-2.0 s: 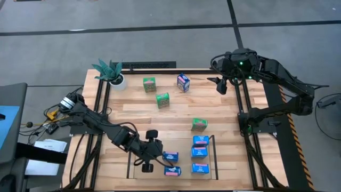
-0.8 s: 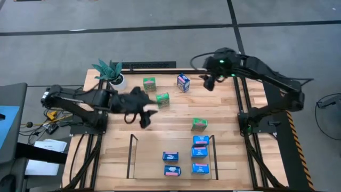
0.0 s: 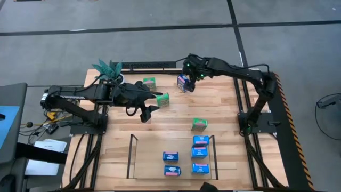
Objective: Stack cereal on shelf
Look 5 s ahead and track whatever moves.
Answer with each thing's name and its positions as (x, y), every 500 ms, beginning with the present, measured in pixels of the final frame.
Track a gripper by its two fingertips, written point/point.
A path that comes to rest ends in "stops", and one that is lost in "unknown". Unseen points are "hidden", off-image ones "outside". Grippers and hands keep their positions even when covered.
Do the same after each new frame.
dark blue cereal box: (183, 83) (183, 83) (183, 83) (183, 83) (183, 82) (183, 82) (183, 82) (187, 81) (185, 97) (182, 109) (180, 111)
robot's left gripper: (156, 97)/(159, 107) (156, 97)/(159, 107) (155, 93)/(159, 103) (155, 92)/(159, 102) (155, 91)/(158, 101) (154, 91)/(158, 101) (154, 91)/(158, 101) (161, 88)/(162, 98) (166, 94)/(165, 103) (172, 101)/(171, 110) (173, 101)/(172, 112)
robot's right gripper: (186, 84)/(191, 74) (202, 83)/(210, 74) (194, 86)/(202, 77) (185, 88)/(193, 79) (180, 90)/(187, 82) (183, 87)/(187, 82) (184, 87)/(187, 84) (188, 86)/(190, 81) (190, 101)/(191, 96) (185, 114)/(186, 108) (183, 115)/(184, 109)

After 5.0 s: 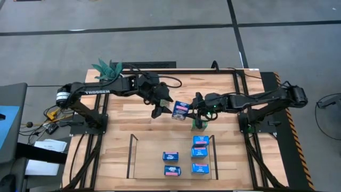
dark blue cereal box: (180, 111) (180, 113) (176, 115) (176, 116) (176, 117) (176, 117) (176, 118) (176, 118) (176, 118) (176, 117) (174, 121)
robot's left gripper: (173, 101)/(172, 112) (174, 101)/(173, 112) (174, 105)/(172, 116) (174, 104)/(173, 116) (175, 109)/(174, 119) (176, 109)/(175, 118) (176, 110)/(175, 117) stops
robot's right gripper: (183, 115)/(184, 109) (183, 117)/(183, 111) (179, 119)/(179, 113) (179, 121)/(179, 115) (179, 121)/(179, 115) (179, 121)/(180, 115) (179, 121)/(180, 115) (179, 121)/(180, 115) (179, 121)/(180, 115) (180, 121)/(180, 112) (194, 111)/(194, 102)

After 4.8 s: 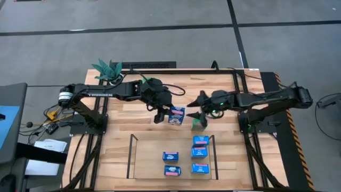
dark blue cereal box: (176, 116) (171, 129) (170, 135) (169, 142) (170, 144) stops
robot's left gripper: (175, 108)/(174, 114) (170, 122)/(169, 128) (168, 129)/(168, 136) (167, 135)/(166, 142) (169, 136)/(168, 143) (168, 139)/(167, 145) (167, 137)/(167, 143) (168, 137)/(167, 143) (168, 139)/(168, 145) stops
robot's right gripper: (186, 115)/(187, 106) (203, 107)/(203, 97) (203, 107)/(203, 97) (199, 105)/(201, 96) stops

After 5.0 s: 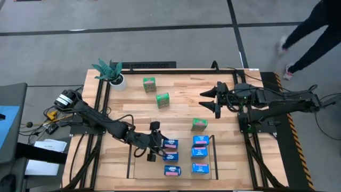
robot's left gripper: (168, 140)/(167, 147) (168, 141)/(166, 151) (163, 140)/(162, 150) (151, 132)/(151, 142) (145, 116)/(148, 125) (146, 115)/(148, 124) (146, 113)/(149, 122) (145, 113)/(149, 121) (145, 112)/(149, 120) (146, 109)/(149, 117) (146, 109)/(149, 117)
robot's right gripper: (199, 103)/(201, 94) (199, 103)/(201, 94) (199, 103)/(200, 94) (196, 102)/(199, 94) (202, 120)/(203, 110) (202, 126)/(203, 116) (209, 123)/(211, 113) (205, 125)/(207, 115) (203, 126)/(205, 116) stops

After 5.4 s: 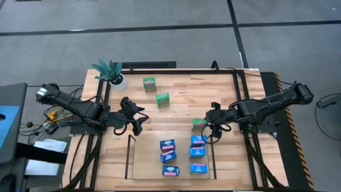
green cereal box: (199, 125) (198, 124) (195, 119) (192, 115) (189, 114) (189, 114) (189, 114) (189, 113) (182, 119) (167, 137) (151, 156)
robot's left gripper: (146, 109)/(149, 117) (149, 107)/(153, 115) (155, 100)/(158, 110) (176, 101)/(178, 113) (183, 105)/(184, 115) (186, 106)/(186, 117) (187, 108)/(187, 116) (187, 109)/(187, 114) (178, 107)/(178, 112) (144, 134)/(143, 140) (147, 154)/(148, 160)
robot's right gripper: (204, 126)/(204, 119) (204, 125)/(204, 120) (200, 119)/(200, 114) (198, 116)/(198, 110) (196, 115)/(196, 110) (195, 115)/(196, 109) (195, 115)/(196, 109) (195, 115)/(196, 109) (206, 112)/(206, 102) (209, 112)/(210, 103) (202, 118)/(202, 109)

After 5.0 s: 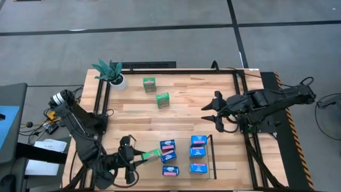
green cereal box: (151, 156) (149, 161) (147, 166) (148, 166) (149, 166) (146, 166) (139, 166) stops
robot's left gripper: (147, 154)/(148, 160) (143, 161)/(144, 167) (143, 165)/(142, 171) (143, 165)/(142, 171) (145, 164)/(144, 170) (147, 161)/(145, 171) (148, 158)/(147, 169) (122, 162)/(122, 163) (118, 161)/(118, 161) (125, 162)/(125, 162) (130, 163)/(130, 163)
robot's right gripper: (202, 118)/(202, 109) (201, 121)/(200, 112) (197, 111)/(199, 103) stops

